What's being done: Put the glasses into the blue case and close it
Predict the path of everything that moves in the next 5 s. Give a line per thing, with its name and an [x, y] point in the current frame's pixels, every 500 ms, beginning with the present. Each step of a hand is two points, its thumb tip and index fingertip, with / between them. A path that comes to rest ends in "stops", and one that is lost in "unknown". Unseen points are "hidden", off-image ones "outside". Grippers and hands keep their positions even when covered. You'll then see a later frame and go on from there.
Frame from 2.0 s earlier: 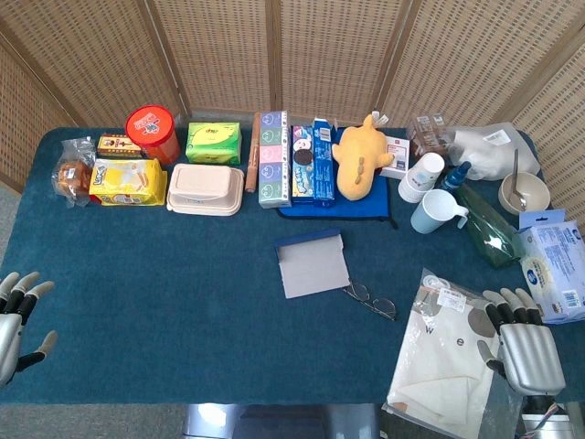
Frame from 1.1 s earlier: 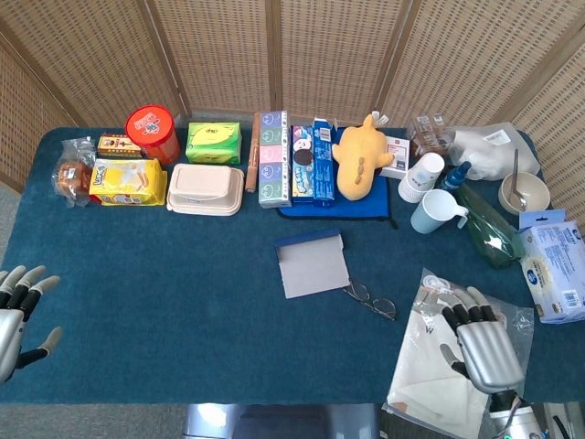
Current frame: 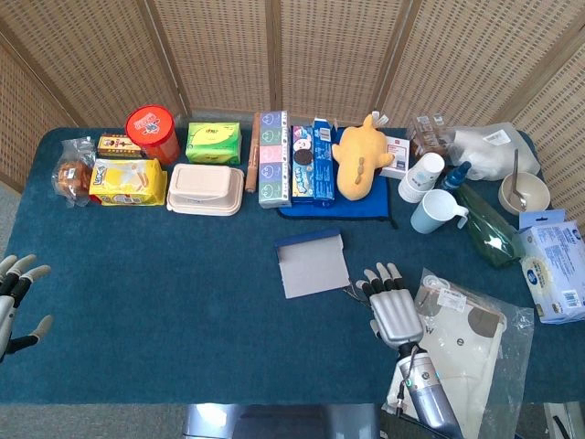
thin-framed glasses: [369, 300] [369, 297] [368, 296] [368, 296] [371, 294] [375, 289] [375, 287] [375, 287] [373, 289] [366, 287] [347, 286]
left robot hand: [50, 316]/[49, 268] [52, 318]/[50, 269] [47, 315]/[44, 264] [38, 309]/[32, 258] [36, 310]/[29, 259] [34, 312]/[27, 259] [31, 313]/[22, 260] [26, 314]/[17, 261] [22, 316]/[11, 262] [20, 314]/[9, 260] [25, 312]/[13, 257]
right robot hand: [372, 322]/[357, 284] [379, 313]/[367, 280] [376, 316]/[366, 279] [369, 310]/[358, 274] [375, 299]/[367, 268] [381, 293]/[376, 270] [379, 290]/[376, 274] [377, 288]/[375, 278] [374, 286]/[372, 279] [368, 287]/[367, 279] [351, 286]/[349, 273]

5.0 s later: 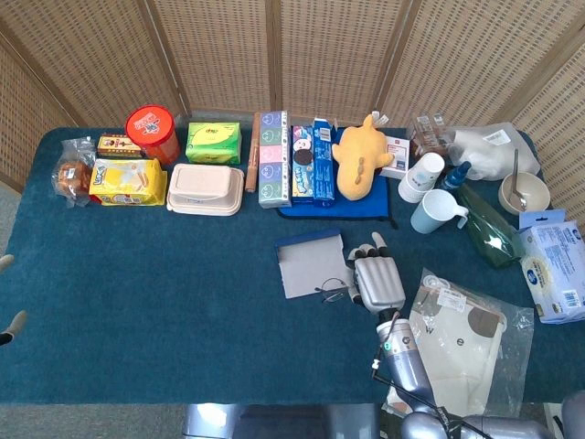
thin-framed glasses: [347, 286] [313, 282] [311, 274] [307, 269] [306, 273] [304, 273] [303, 267] [305, 260] [308, 255] stops
left robot hand: [25, 312]/[13, 257] [17, 316]/[4, 261] [15, 317]/[0, 263] [12, 318]/[0, 265] [10, 319]/[0, 266] [12, 321]/[0, 268] [5, 325]/[0, 272] stops
right robot hand: [351, 286]/[349, 273] [316, 285]/[310, 265] [313, 275]/[304, 253] [307, 270]/[299, 248] [306, 260]/[294, 225] [298, 276]/[281, 239] [286, 288]/[266, 250] [283, 271]/[265, 234] [285, 261]/[268, 223] [284, 257]/[268, 225] [282, 254]/[265, 217]

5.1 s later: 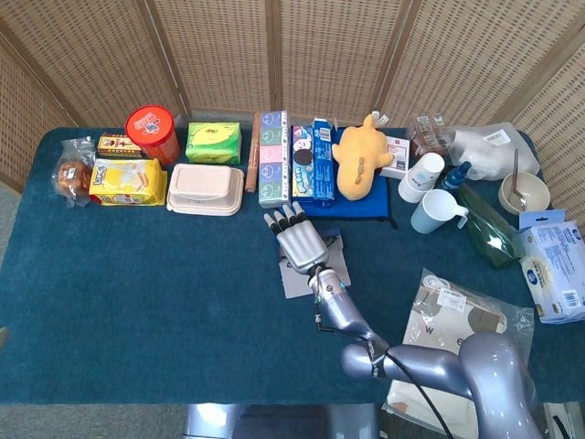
thin-framed glasses: [309, 252] [310, 251] [310, 251] [310, 252] [316, 256] [337, 267] [356, 277] [356, 278] [356, 278] [353, 284] [340, 300]
blue folding glasses case: [312, 263] [312, 263] [312, 263] [313, 265] [321, 270] [344, 283] [361, 294] [361, 294] [361, 294] [356, 300] [340, 318]
left robot hand: [6, 328]/[0, 274] [6, 329]/[0, 275] [12, 329]/[0, 275] [19, 328]/[6, 273] [26, 325]/[14, 270] [35, 322]/[25, 267] [42, 322]/[34, 266] [43, 323]/[33, 268] [46, 322]/[37, 266] [48, 322]/[40, 266] [45, 325]/[36, 269]
right robot hand: [282, 253]/[265, 215] [282, 249]/[262, 209] [279, 246]/[268, 224] [281, 247]/[276, 231] [295, 249]/[292, 237] [319, 260]/[317, 249] [337, 269]/[337, 258] [337, 264]/[338, 251] [366, 254]/[369, 243] [371, 271]/[375, 260] [359, 295]/[363, 282]

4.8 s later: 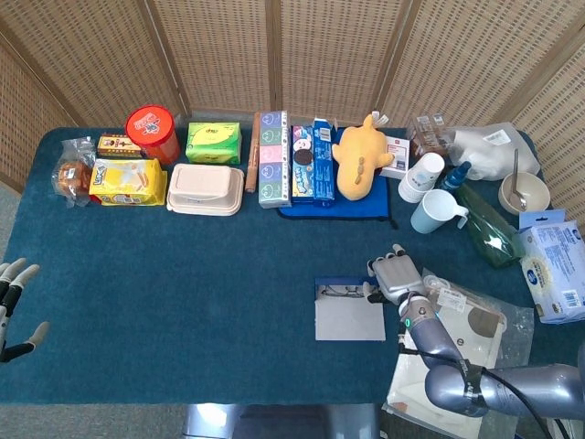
thin-framed glasses: [348, 292] [331, 309] [330, 311] [329, 321] [331, 328] [332, 328] [330, 333] [325, 341] [324, 343] [325, 345] [326, 355]
blue folding glasses case: [349, 309] [330, 328] [328, 329] [331, 338] [335, 346] [335, 347] [332, 351] [325, 359] [323, 361] [322, 364] [321, 374]
left robot hand: [48, 323]/[38, 267] [41, 327]/[32, 271] [37, 330]/[27, 273] [35, 331]/[24, 275] [38, 331]/[28, 274] [41, 329]/[32, 273] [42, 330]/[33, 273] [42, 330]/[34, 274] [43, 332]/[33, 275] stops
right robot hand: [366, 284]/[370, 272] [348, 306]/[350, 292] [321, 303]/[323, 290] [310, 313]/[310, 300] [321, 319]/[322, 307] [348, 309]/[349, 298] [355, 320]/[358, 309] [353, 334]/[356, 323] [344, 333]/[347, 322] [329, 338]/[331, 327] [330, 348]/[331, 335]

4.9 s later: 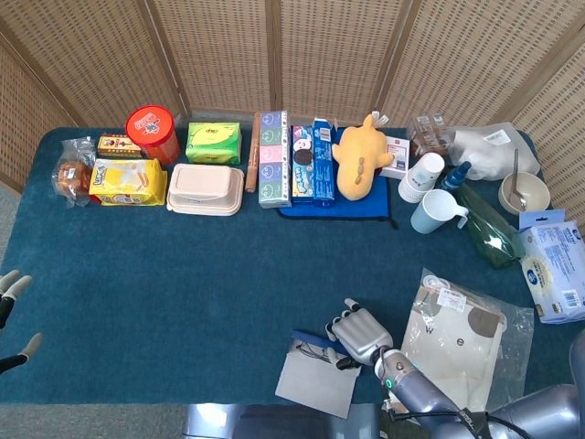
thin-framed glasses: [325, 355] [327, 356] [327, 356] [327, 356] [327, 356] [327, 356] [327, 356] [327, 356] [324, 353] [320, 344] [318, 340]
blue folding glasses case: [321, 374] [321, 374] [321, 374] [321, 374] [321, 374] [321, 374] [321, 374] [321, 374] [318, 370] [316, 360] [316, 351]
left robot hand: [41, 334]/[31, 278] [37, 335]/[26, 277] [37, 323]/[24, 265] [33, 315]/[17, 257] [18, 317]/[3, 260] outside outside outside outside outside outside
right robot hand: [330, 349]/[331, 338] [332, 340]/[330, 323] [354, 359]/[340, 311] [385, 386]/[367, 331] [385, 405]/[365, 356] [364, 421]/[351, 388] [349, 423]/[333, 382] [335, 423]/[315, 380] [329, 416]/[303, 372] [331, 401]/[308, 360] [331, 387]/[314, 355]

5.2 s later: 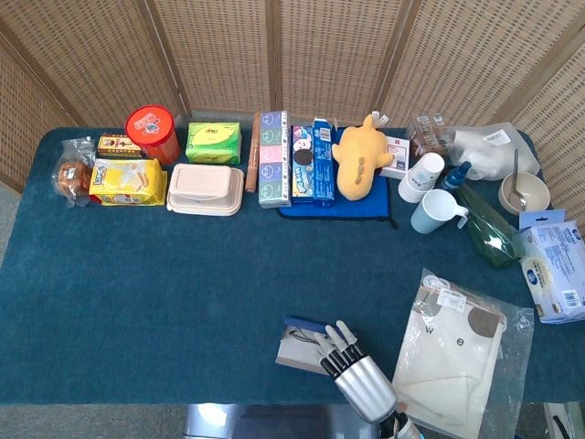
thin-framed glasses: [318, 339] [318, 339] [313, 338] [307, 332] [303, 328] hidden hidden hidden hidden hidden hidden
blue folding glasses case: [316, 348] [316, 348] [312, 348] [306, 337] [303, 329] [303, 326] [303, 326] [303, 326] [303, 327] [306, 319] [315, 297]
right robot hand: [331, 382]/[316, 355] [330, 380]/[320, 366] [326, 378]/[317, 364] [322, 362]/[312, 348] [316, 342]/[303, 323] [312, 327]/[296, 303] [306, 331]/[279, 297] [308, 338]/[282, 306] [307, 340]/[275, 305] [312, 333]/[285, 305] [320, 314]/[296, 283]

